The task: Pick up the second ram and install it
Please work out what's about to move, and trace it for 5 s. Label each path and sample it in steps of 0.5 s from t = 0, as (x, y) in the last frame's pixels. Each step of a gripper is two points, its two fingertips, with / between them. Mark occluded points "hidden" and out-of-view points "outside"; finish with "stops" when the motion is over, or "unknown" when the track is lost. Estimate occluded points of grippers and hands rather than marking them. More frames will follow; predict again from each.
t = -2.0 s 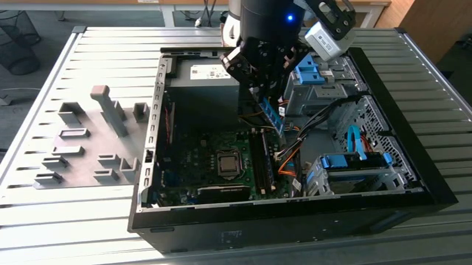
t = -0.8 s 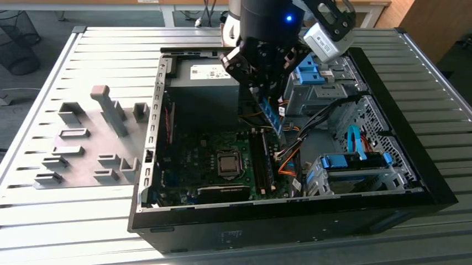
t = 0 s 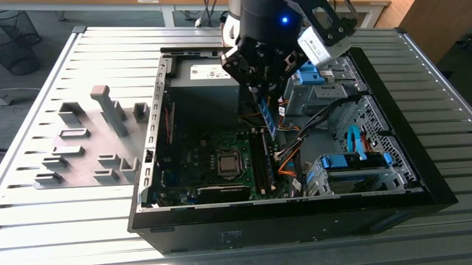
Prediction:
blue RAM stick: (263, 110) (263, 110) (262, 110) (261, 111) (261, 111) (261, 111) (261, 113) (261, 114) (261, 116) (260, 118) (260, 120)

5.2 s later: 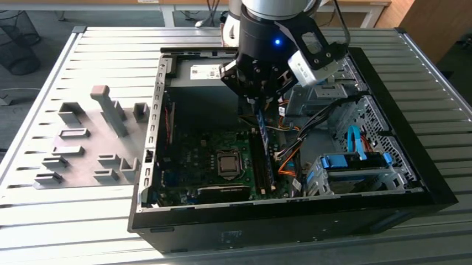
blue RAM stick: (260, 121) (259, 123) (259, 125) (259, 128) (259, 128) (259, 131) (260, 133) (260, 136) (260, 138) (259, 140) (259, 142)
gripper: (258, 114)/(256, 114) (257, 117)/(255, 117) (257, 119)/(255, 119) (257, 119)/(255, 120) (257, 120)/(255, 120) (258, 121)/(256, 121) (258, 123)/(256, 123) (257, 126)/(255, 126) (257, 129)/(255, 129) stops

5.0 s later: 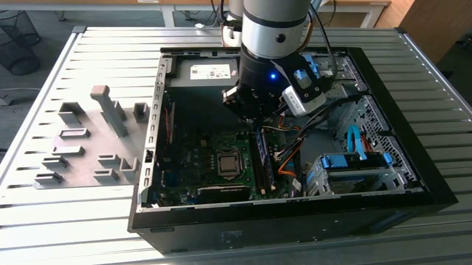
blue RAM stick: (259, 142) (259, 143) (259, 144) (258, 145) (258, 146) (258, 147) (259, 150) (260, 152) stops
gripper: (256, 131)/(254, 131) (256, 131)/(254, 131) (256, 133)/(254, 133) (256, 135)/(254, 135) (256, 135)/(253, 135) (256, 136)/(254, 136) (256, 138)/(254, 138) (258, 141)/(256, 141) stops

